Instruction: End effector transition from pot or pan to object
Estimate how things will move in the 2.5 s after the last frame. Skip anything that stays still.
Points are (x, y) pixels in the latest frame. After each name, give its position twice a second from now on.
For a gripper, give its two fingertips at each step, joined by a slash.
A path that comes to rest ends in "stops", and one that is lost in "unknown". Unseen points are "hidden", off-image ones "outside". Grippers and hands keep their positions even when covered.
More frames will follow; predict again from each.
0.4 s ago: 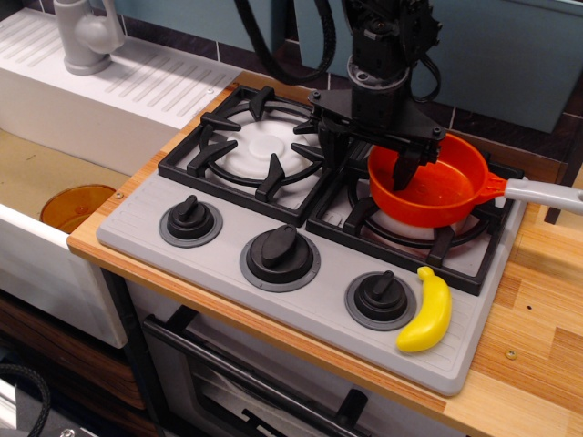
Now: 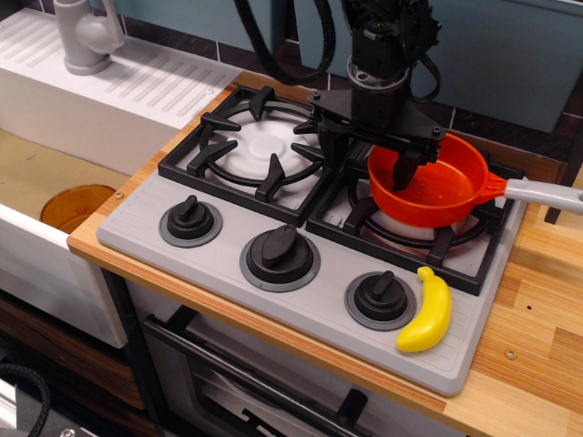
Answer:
black robot gripper: (332, 170)/(398, 190) (332, 168)/(400, 188) (318, 146)/(393, 168) (333, 174)/(420, 202) (362, 232)/(455, 262) (370, 269)/(454, 302)

